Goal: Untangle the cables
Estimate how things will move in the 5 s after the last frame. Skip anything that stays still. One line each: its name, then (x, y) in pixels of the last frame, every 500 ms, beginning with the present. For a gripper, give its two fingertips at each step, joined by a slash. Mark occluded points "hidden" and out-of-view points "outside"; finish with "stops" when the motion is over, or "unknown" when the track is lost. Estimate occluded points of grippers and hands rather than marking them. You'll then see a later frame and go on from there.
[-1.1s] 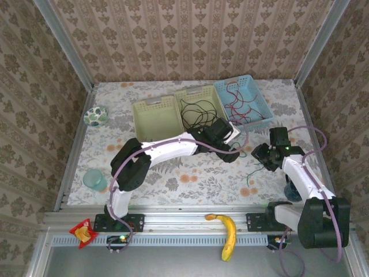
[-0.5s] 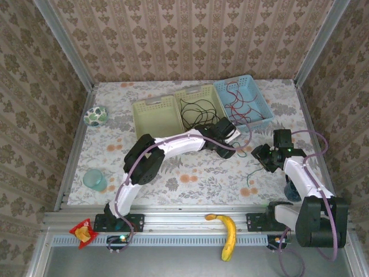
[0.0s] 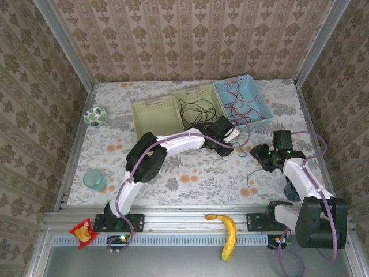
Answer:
green cable: (235, 148) (232, 143) hidden hidden (199, 123) (167, 115) (153, 122) (159, 127) stops
green cable: (257, 170) (257, 170) (257, 170) (257, 170) (257, 170) (257, 170) (257, 170) (257, 170) (255, 171) (242, 156) (241, 149)
robot's left gripper: (224, 146)/(229, 150) (229, 147)/(229, 147) (230, 147)/(230, 147) (230, 151)/(230, 151) (207, 123)/(207, 123) (177, 111)/(177, 111) (153, 115)/(154, 114) (167, 114)/(187, 115) (211, 135)/(225, 149) (225, 140)/(235, 154) (230, 145)/(234, 151)
robot's right gripper: (252, 154)/(258, 161) (250, 153)/(256, 160) (241, 146)/(247, 153) (246, 147)/(246, 148) (241, 141)/(248, 147) (241, 141)/(249, 147) (252, 151)/(261, 158) (257, 160)/(266, 167) (258, 166)/(258, 166) (246, 153)/(246, 153) (242, 141)/(242, 141)

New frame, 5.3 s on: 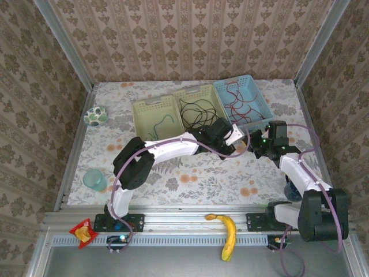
green cable: (240, 144) hidden hidden hidden (162, 130) stops
robot's left gripper: (232, 149)/(232, 149) (217, 147)/(217, 147) (185, 124)/(185, 124) (153, 119)/(171, 117) (111, 127)/(133, 118) (92, 146)/(111, 141) (99, 141)/(119, 136) (100, 136)/(120, 131) (102, 128)/(123, 125) (104, 129)/(124, 127) (106, 133)/(127, 131)
robot's right gripper: (242, 140)/(242, 140) (253, 146)/(255, 151) (252, 144)/(255, 151) (251, 144)/(254, 150) (258, 135)/(265, 142) (257, 132)/(279, 137) (253, 130)/(273, 133) (247, 128)/(267, 129) stops

